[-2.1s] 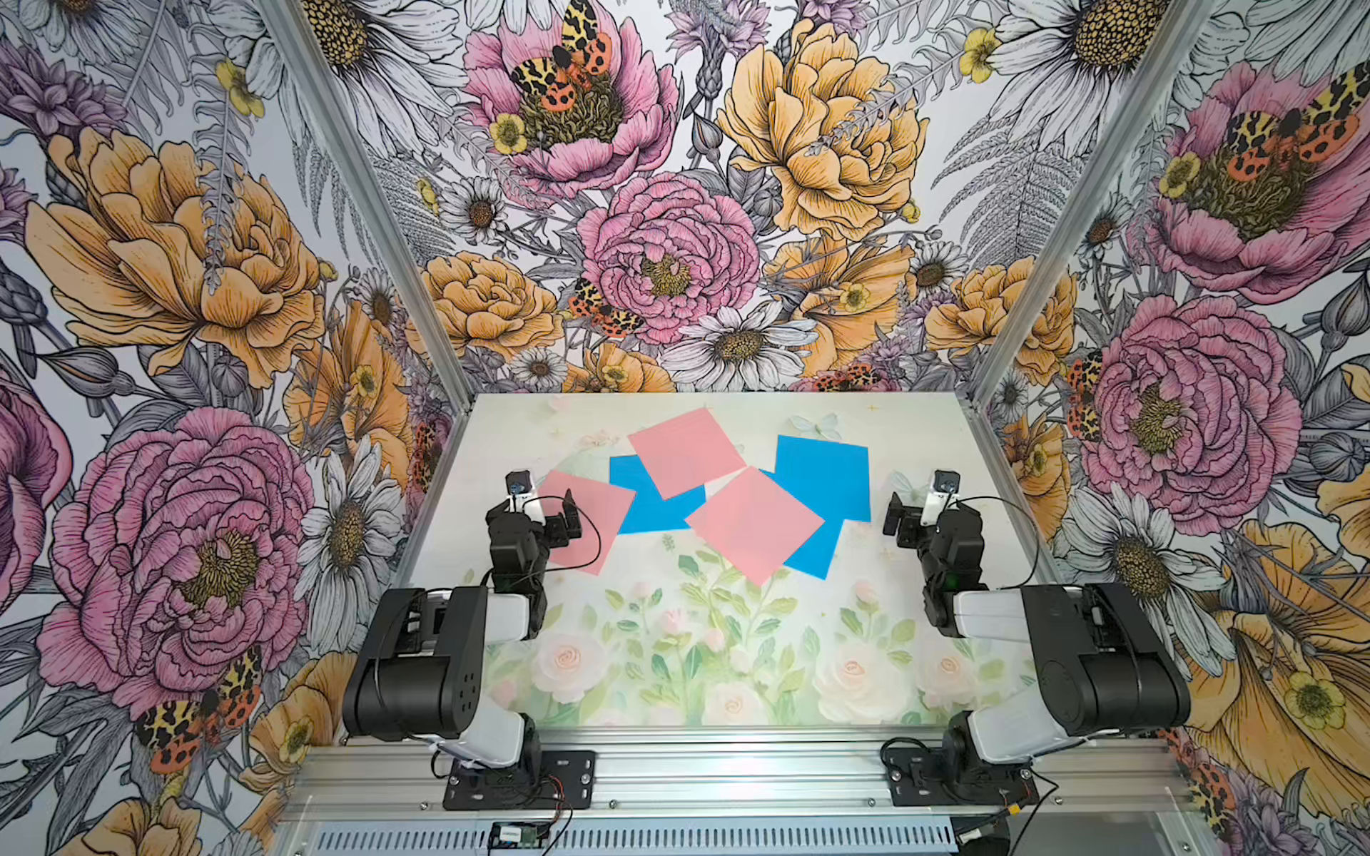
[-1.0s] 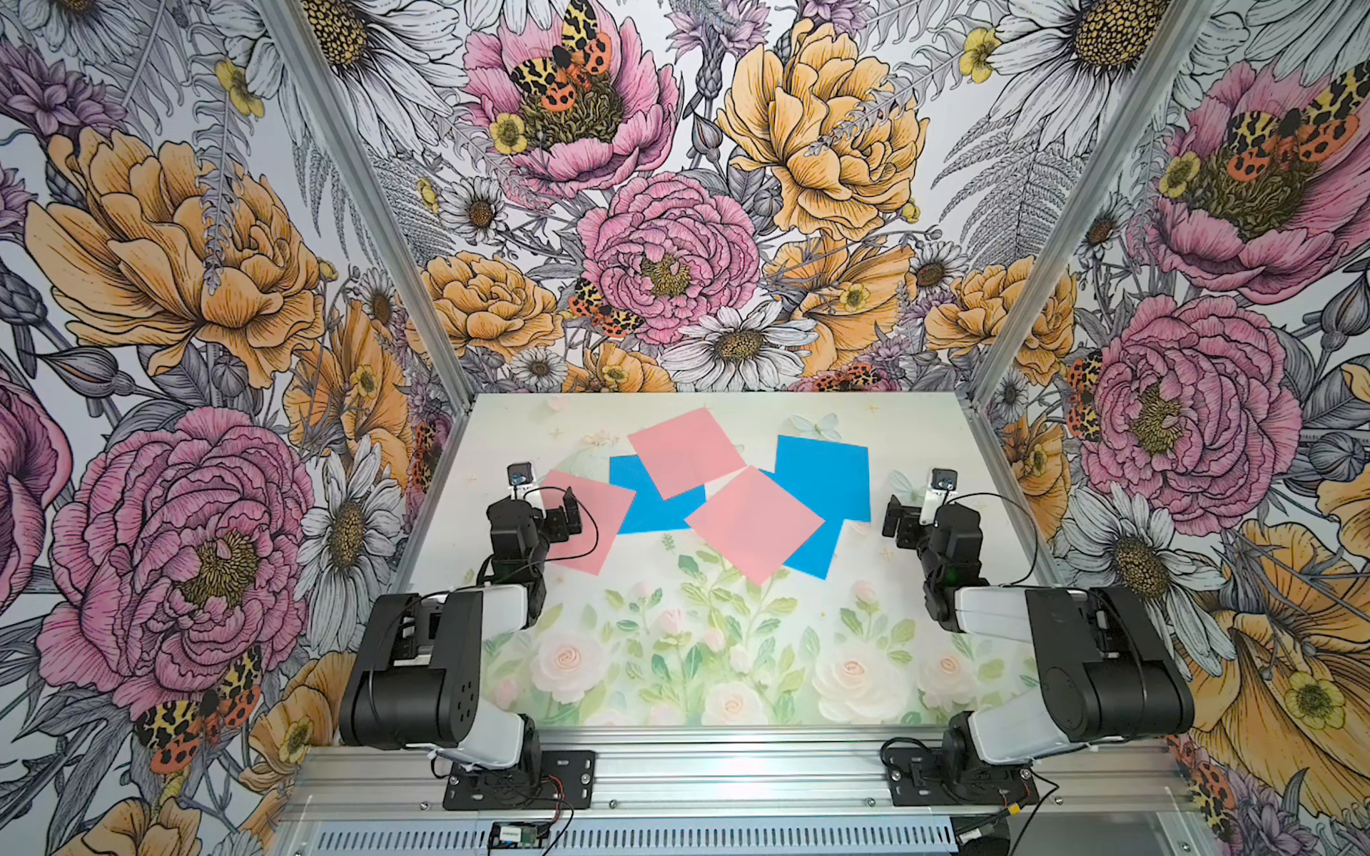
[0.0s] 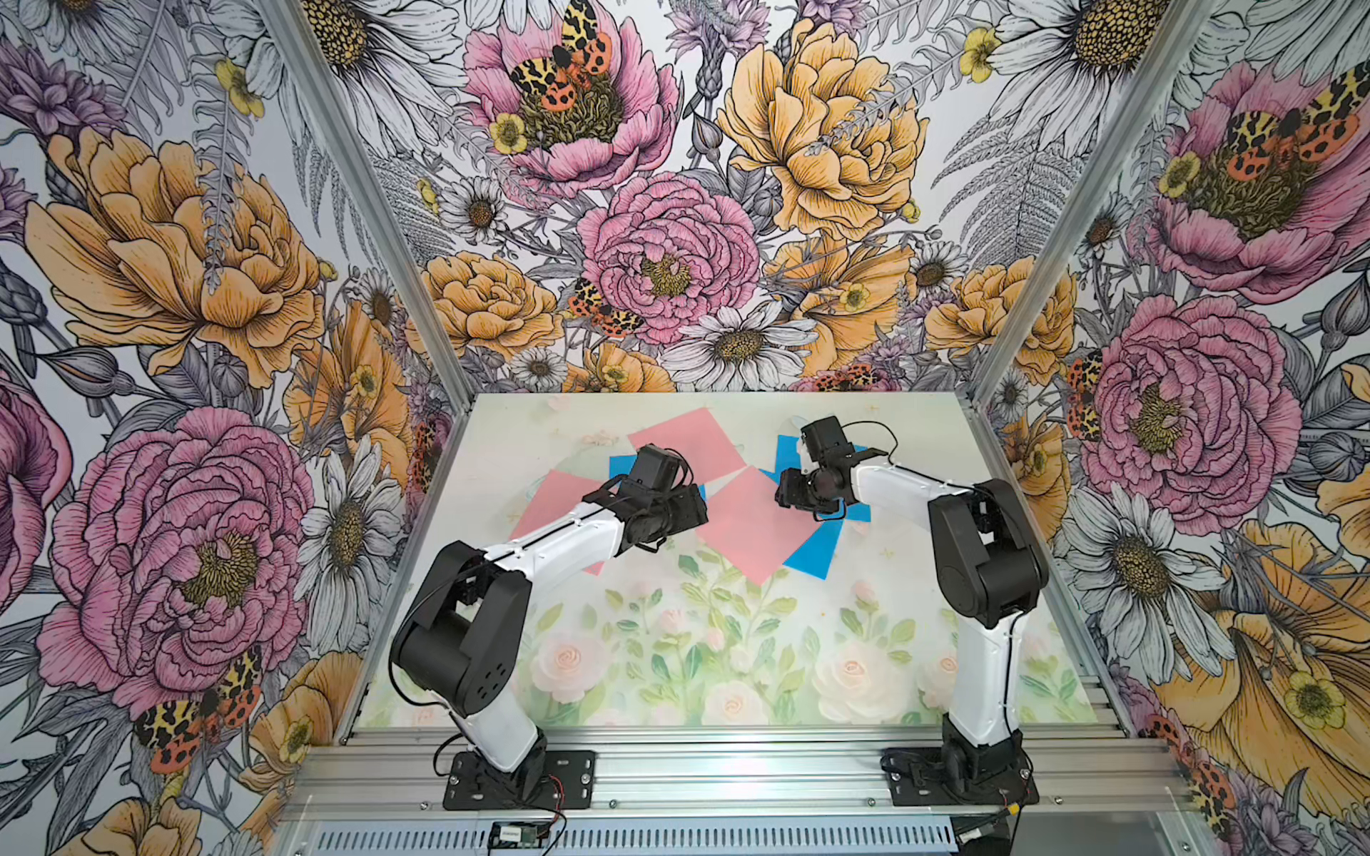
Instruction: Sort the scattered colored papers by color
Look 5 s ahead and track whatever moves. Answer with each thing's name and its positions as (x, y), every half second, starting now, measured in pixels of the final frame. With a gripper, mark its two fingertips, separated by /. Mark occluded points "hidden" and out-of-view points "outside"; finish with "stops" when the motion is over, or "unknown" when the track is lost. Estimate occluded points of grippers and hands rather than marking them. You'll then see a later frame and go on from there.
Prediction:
left gripper: (696, 494)/(702, 524) (704, 494)/(713, 522) (713, 498)/(721, 523) (720, 494)/(728, 520) (722, 494)/(730, 520) (723, 495)/(729, 519) (725, 495)/(730, 521) (732, 490)/(739, 516) (725, 484)/(737, 512) (717, 494)/(713, 528) (715, 499)/(698, 535)

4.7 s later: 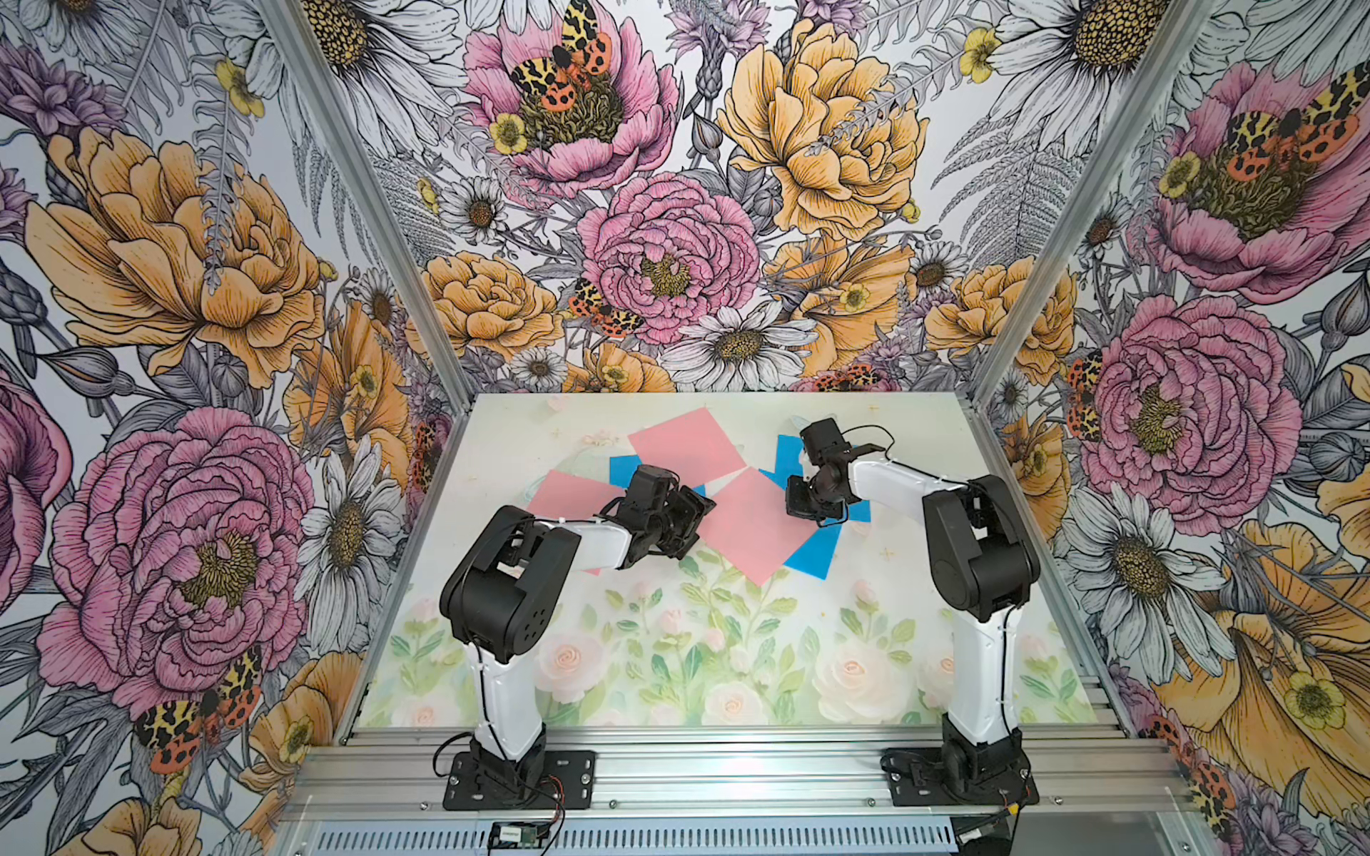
left gripper: (713, 501)/(696, 539) (716, 497)/(699, 532) (721, 491)/(718, 519) (723, 490)/(728, 512) (722, 489)/(727, 512) (730, 483)/(735, 509) (720, 477)/(738, 501) (713, 476)/(736, 496) (730, 490)/(715, 526) stops

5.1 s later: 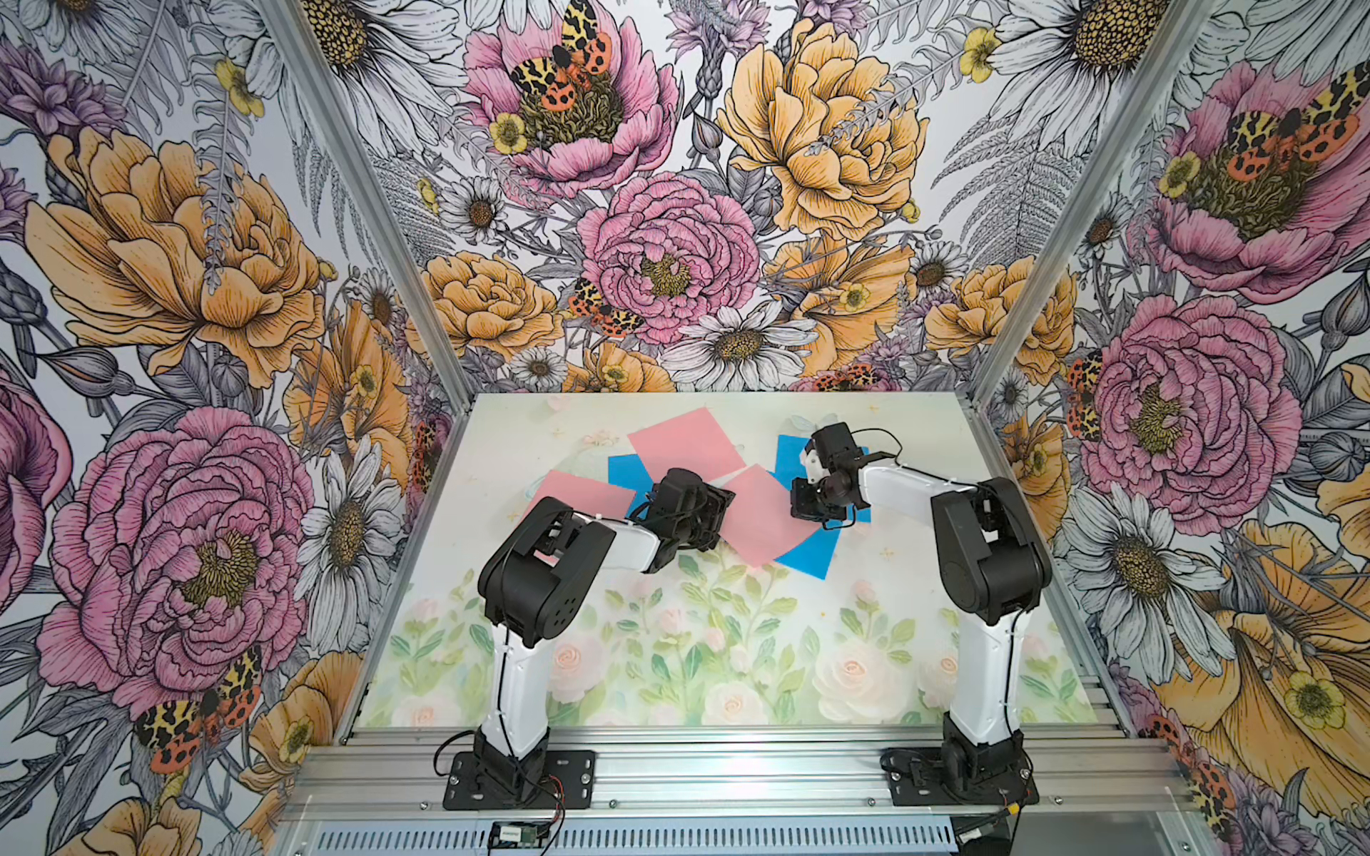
pink paper square: (760, 514) (760, 514) (743, 529) (718, 636) (699, 646) (685, 642) (671, 637) (668, 637) (664, 636) (660, 636) (651, 636)
left gripper: (732, 494)/(721, 531) (725, 501)/(718, 525) (713, 487)/(717, 512) (699, 576)/(698, 591) (677, 606)/(666, 619) (657, 618)/(644, 631) (637, 615)/(626, 628) (635, 614)/(624, 627) (631, 609)/(621, 622) (632, 602)/(617, 614) (647, 595)/(608, 601)
right gripper: (796, 492)/(794, 516) (800, 496)/(798, 519) (814, 484)/(817, 506) (807, 517)/(815, 541) (789, 571)/(803, 594) (727, 587)/(736, 611) (687, 583)/(694, 603) (684, 584)/(688, 603) stops

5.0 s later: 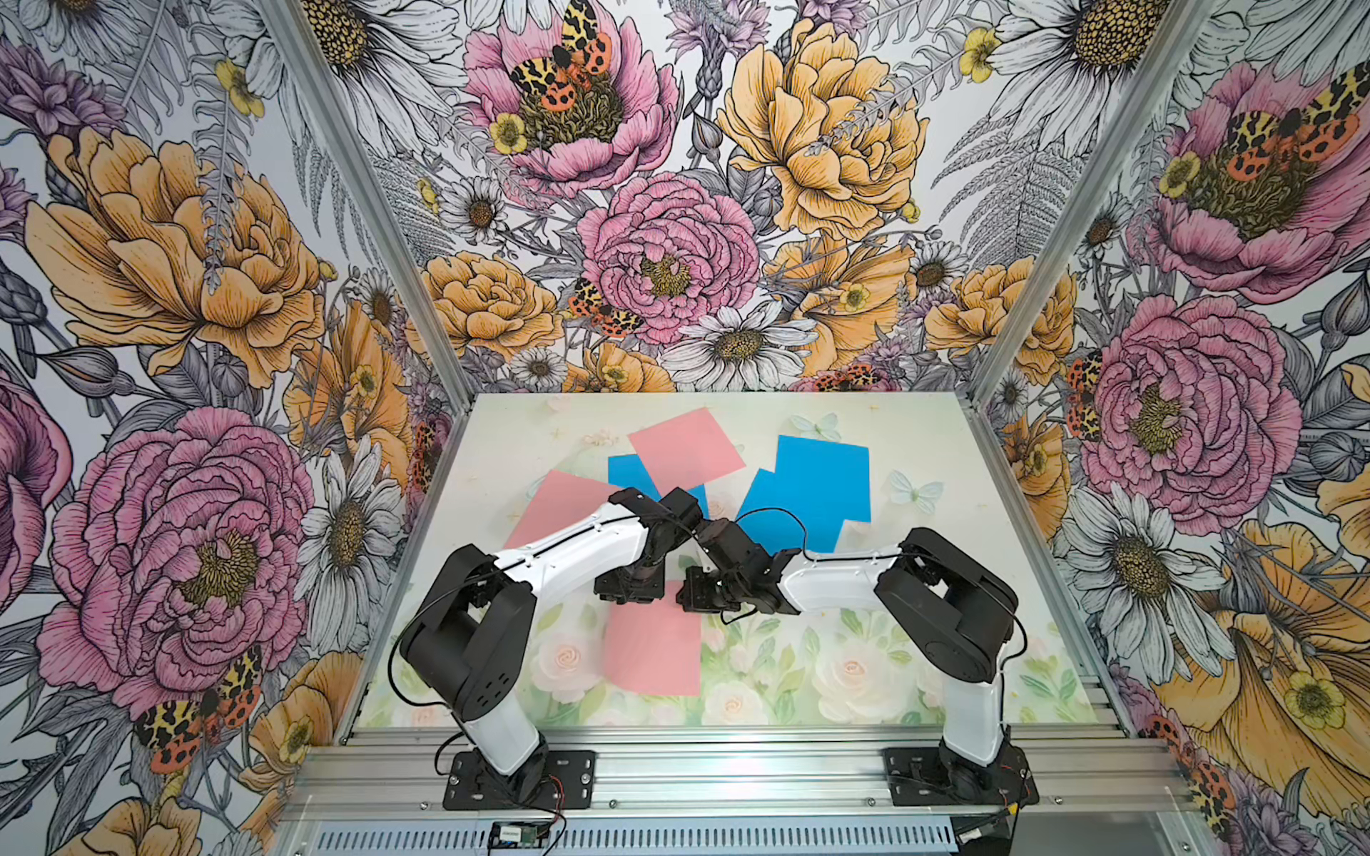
left gripper: (647, 595)/(608, 601) (604, 566)/(567, 592) (578, 529)/(533, 569) (542, 520)/(499, 565) (545, 534)/(502, 577) (550, 543)/(506, 586) (551, 542)/(506, 586) (554, 530)/(509, 575) (581, 536)/(539, 580) (591, 531)/(555, 576) (594, 525)/(558, 565)
right gripper: (679, 593)/(685, 610) (675, 593)/(683, 610) (651, 556)/(659, 576) (616, 481)/(629, 496) (624, 494)/(639, 506) (622, 491)/(637, 503) (622, 490)/(637, 503) (625, 492)/(640, 503) (626, 492)/(641, 503) (631, 492)/(646, 505) (640, 494)/(655, 506)

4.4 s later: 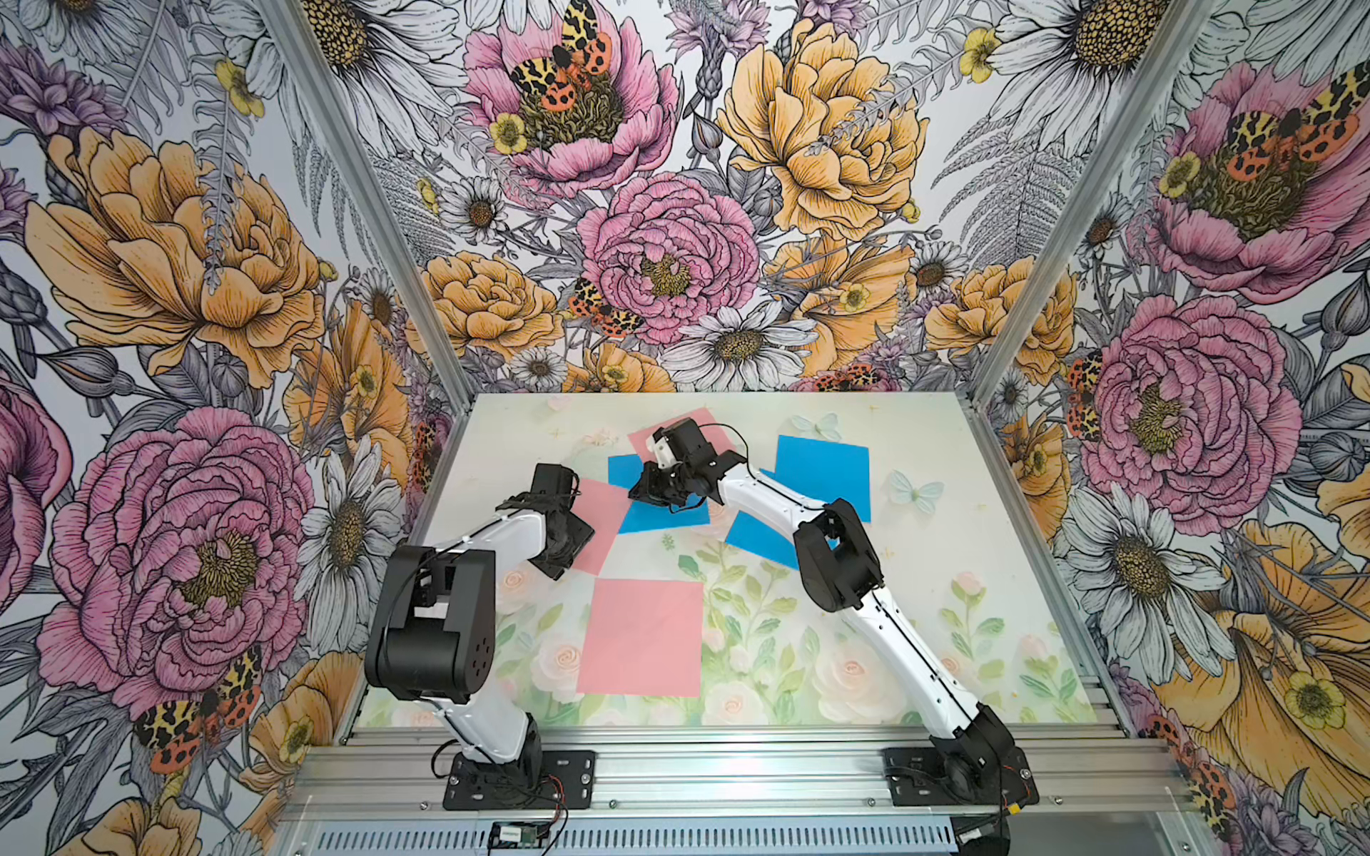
left gripper: (591, 533)/(554, 578) (593, 526)/(557, 567) (595, 519)/(561, 556) (602, 513)/(568, 547) (626, 508)/(589, 543) (639, 502)/(603, 536) (654, 489)/(619, 521) (669, 476)/(635, 506) (678, 467)/(644, 498) (690, 461)/(655, 493) (694, 455)/(660, 487)
right gripper: (629, 492)/(644, 505) (639, 494)/(654, 506) (648, 495)/(663, 507) (656, 495)/(671, 506) (664, 488)/(679, 499) (677, 479)/(691, 492) (699, 469)/(713, 481) (721, 458)/(734, 471) stops

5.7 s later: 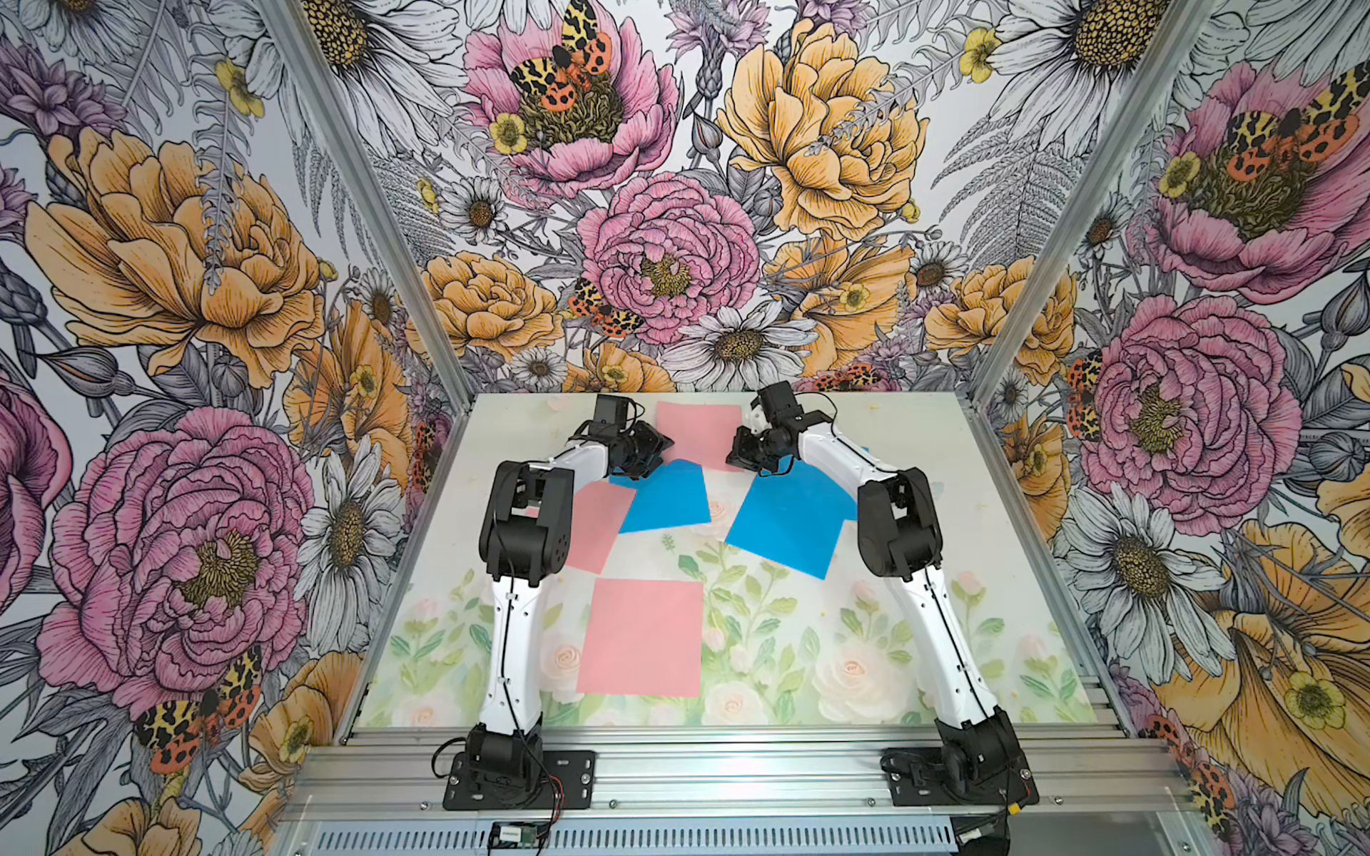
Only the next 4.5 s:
left gripper: (672, 443)/(640, 477) (711, 443)/(677, 479) (689, 441)/(674, 484) (679, 444)/(676, 484) (670, 437)/(658, 475) (668, 436)/(641, 471) (675, 435)/(642, 467) (679, 437)/(643, 465) stops

